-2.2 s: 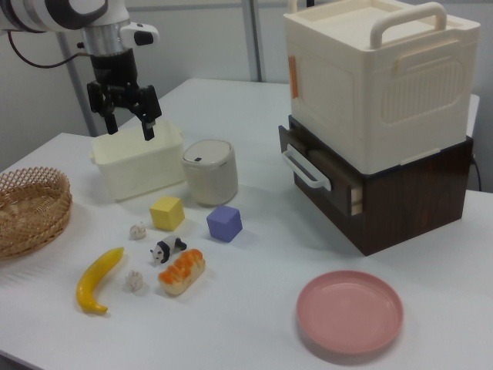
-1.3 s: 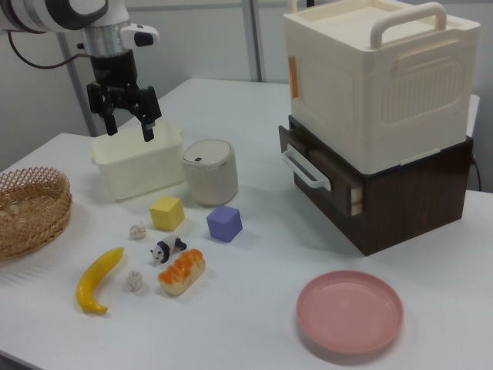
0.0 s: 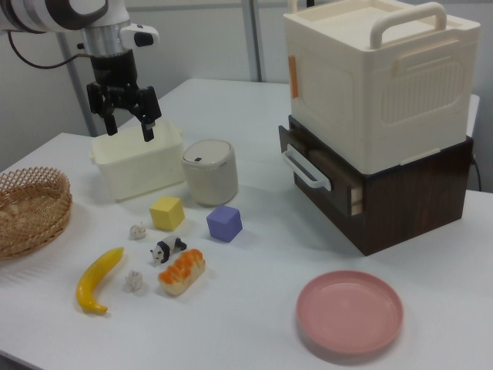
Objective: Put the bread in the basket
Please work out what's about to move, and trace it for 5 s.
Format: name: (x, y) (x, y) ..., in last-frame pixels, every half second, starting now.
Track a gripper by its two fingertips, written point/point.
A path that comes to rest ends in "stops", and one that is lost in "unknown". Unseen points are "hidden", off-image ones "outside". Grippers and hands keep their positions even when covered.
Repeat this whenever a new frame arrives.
gripper: (149, 140)/(116, 135) (149, 140)/(116, 135) (149, 140)/(116, 135) (149, 141)/(116, 135) (148, 142)/(115, 137) (150, 153)/(117, 148) (159, 178)/(127, 172) (189, 219)/(160, 209) (203, 247)/(173, 237) (206, 267)/(177, 256) (210, 274)/(182, 263)

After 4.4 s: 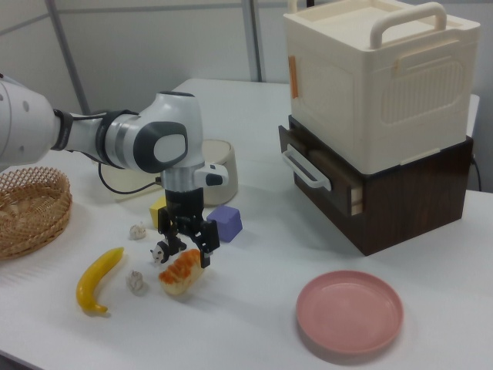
bread roll with orange topping: (182, 271) (182, 271) (182, 271) (181, 270) (166, 249) (152, 228) (114, 202) (66, 189) (42, 196) (21, 204) (12, 212)
gripper: (206, 266)/(177, 254) (211, 274)/(182, 262) (205, 273)/(177, 261) (200, 276)/(172, 265) (192, 277)/(177, 270) (180, 250)/(173, 248) (124, 200)/(117, 199) (56, 177)/(49, 176) (8, 180)/outside (31, 172)/(2, 169) (117, 156)/(88, 155)

